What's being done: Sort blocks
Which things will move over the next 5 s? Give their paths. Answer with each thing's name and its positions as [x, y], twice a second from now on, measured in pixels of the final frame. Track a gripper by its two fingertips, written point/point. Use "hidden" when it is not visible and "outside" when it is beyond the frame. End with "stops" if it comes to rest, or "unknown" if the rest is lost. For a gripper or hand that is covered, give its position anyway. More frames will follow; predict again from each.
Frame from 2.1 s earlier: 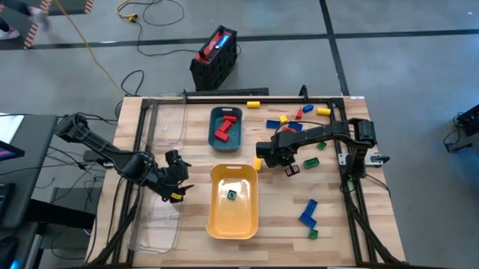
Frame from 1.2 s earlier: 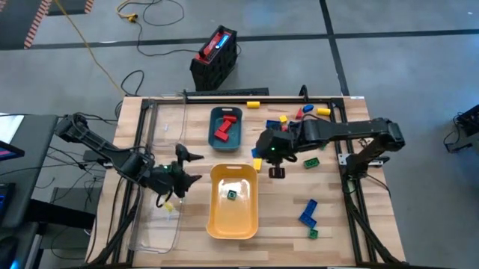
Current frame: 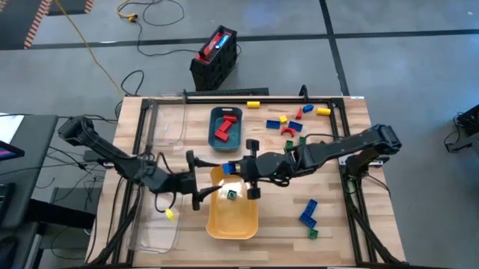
blue brick: [228, 169] [226, 171] [225, 174] [226, 176] [224, 175] [222, 173] [213, 169] [190, 178] [164, 213] [160, 213] [158, 213]
robot's left gripper: [220, 166]/[222, 186] [217, 168]/[220, 188] [221, 170]/[224, 190] [218, 167]/[223, 186] [222, 166]/[225, 187] [224, 166]/[226, 176] [217, 164]/[219, 173] [190, 169]/[191, 177] [165, 212]/[164, 218] [154, 211]/[155, 218] [157, 208]/[158, 218]
robot's right gripper: [230, 172]/[230, 167] [226, 174]/[226, 169] [225, 176]/[226, 171] [228, 179]/[229, 174] [223, 178]/[224, 173] [222, 176]/[223, 171] [229, 180]/[230, 163] [248, 177]/[251, 161] [248, 172]/[251, 157] [245, 168]/[249, 153] [245, 168]/[249, 153]

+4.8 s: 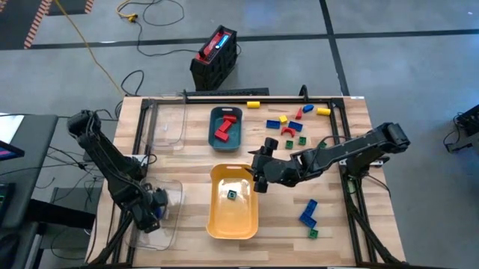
blue brick: [310, 208] [310, 208] [310, 208] hidden hidden hidden hidden hidden hidden hidden [254, 178]
robot's left gripper: [156, 210]/[157, 218] [156, 212]/[157, 223] [180, 193]/[179, 205] [188, 172]/[190, 184] [192, 170]/[193, 181] [192, 176]/[193, 187] [192, 176]/[193, 187] [192, 176]/[193, 187] [191, 178]/[192, 189] [192, 175]/[193, 186] [207, 183]/[205, 192]
robot's right gripper: [245, 168]/[249, 153] [254, 173]/[257, 158] [286, 197]/[289, 183] [305, 196]/[315, 186] [310, 216]/[314, 202] [318, 211]/[310, 198] [319, 208]/[308, 198] [317, 208]/[308, 199] [313, 197]/[310, 194] [292, 176]/[291, 171] [255, 186]/[253, 181]

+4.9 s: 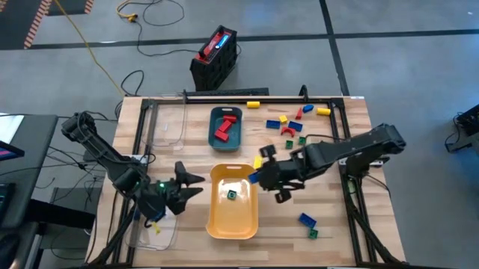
blue brick: [256, 177] [245, 179] [234, 182] [226, 184] [224, 184] [216, 184] [215, 188] [212, 189] [201, 181] [186, 185] [170, 192]
robot's left gripper: [205, 180]/[203, 189] [214, 201]/[211, 210] [209, 192]/[210, 202] [209, 191]/[211, 199] [208, 187]/[211, 198] [208, 178]/[214, 196] [216, 183]/[219, 199] [219, 185]/[220, 193] [205, 176]/[206, 185] [191, 178]/[190, 186] [169, 187]/[168, 194]
robot's right gripper: [260, 180]/[258, 175] [238, 196]/[235, 192] [226, 189]/[224, 184] [230, 187]/[229, 182] [224, 183]/[224, 178] [219, 185]/[219, 180] [217, 187]/[217, 182] [217, 186]/[216, 177] [237, 183]/[237, 161] [275, 172]/[279, 154] [278, 176]/[282, 158]

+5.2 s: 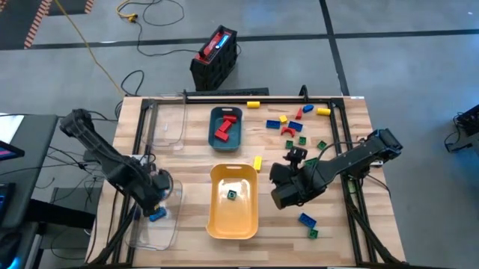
long green brick: [311, 162] hidden [311, 162] hidden hidden hidden hidden [254, 169] hidden hidden [240, 193]
robot's left gripper: [161, 191]/[161, 198] [160, 194]/[161, 203] [176, 180]/[177, 190] [185, 160]/[186, 169] stops
robot's right gripper: [279, 174]/[284, 157] [287, 161]/[294, 145] [289, 149]/[295, 137] [312, 162]/[311, 148] [316, 167]/[313, 154] [308, 164]/[308, 160] [274, 157]/[274, 152] [241, 189]/[240, 184] [229, 196]/[228, 191] [231, 196]/[229, 185] [260, 199]/[258, 182]

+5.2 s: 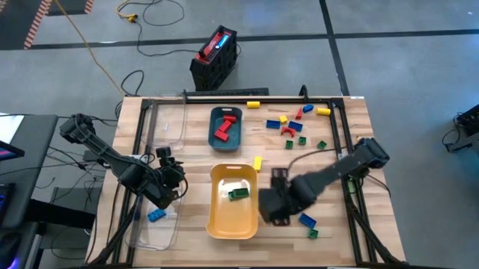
robot's left gripper: [184, 163]/[185, 172] [185, 164]/[186, 173] [186, 165]/[187, 174] [186, 166]/[186, 175] [187, 166]/[187, 176] [186, 166]/[187, 176] [186, 166]/[187, 176] [185, 166]/[186, 175] [185, 166]/[186, 175] [191, 168]/[191, 177] [190, 172]/[191, 181]
robot's right gripper: [273, 205]/[273, 188] [296, 220]/[302, 206] [308, 239]/[319, 227] [311, 242]/[320, 230] [314, 240]/[322, 226] [310, 239]/[317, 225] [310, 240]/[317, 226] [309, 237]/[313, 227] [306, 221]/[308, 216] [260, 190]/[262, 185] [238, 190]/[239, 184]

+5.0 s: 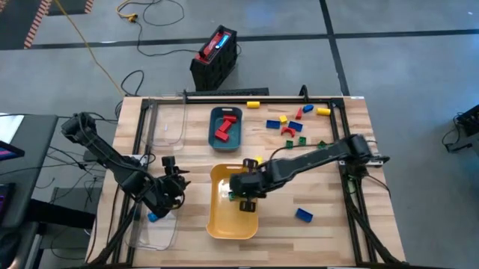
blue brick: [304, 215] [304, 215] [304, 215] hidden hidden hidden hidden [278, 179] [249, 170] [228, 182] [224, 178]
robot's left gripper: [190, 172]/[191, 181] [191, 173]/[192, 182] [191, 175]/[192, 184] [191, 175]/[191, 184] [191, 175]/[191, 184] [190, 175]/[190, 184] [189, 176]/[190, 185] [195, 174]/[196, 183] [208, 178]/[209, 188] [218, 174]/[219, 188] [224, 171]/[224, 189]
robot's right gripper: [238, 190]/[239, 184] [238, 196]/[238, 184] [266, 200]/[268, 186] [293, 221]/[298, 208] [301, 222]/[307, 210] [298, 218]/[304, 207] [297, 210]/[299, 206] [273, 179]/[276, 175] [243, 173]/[245, 167] [225, 186]/[226, 179] [220, 181]/[220, 174]

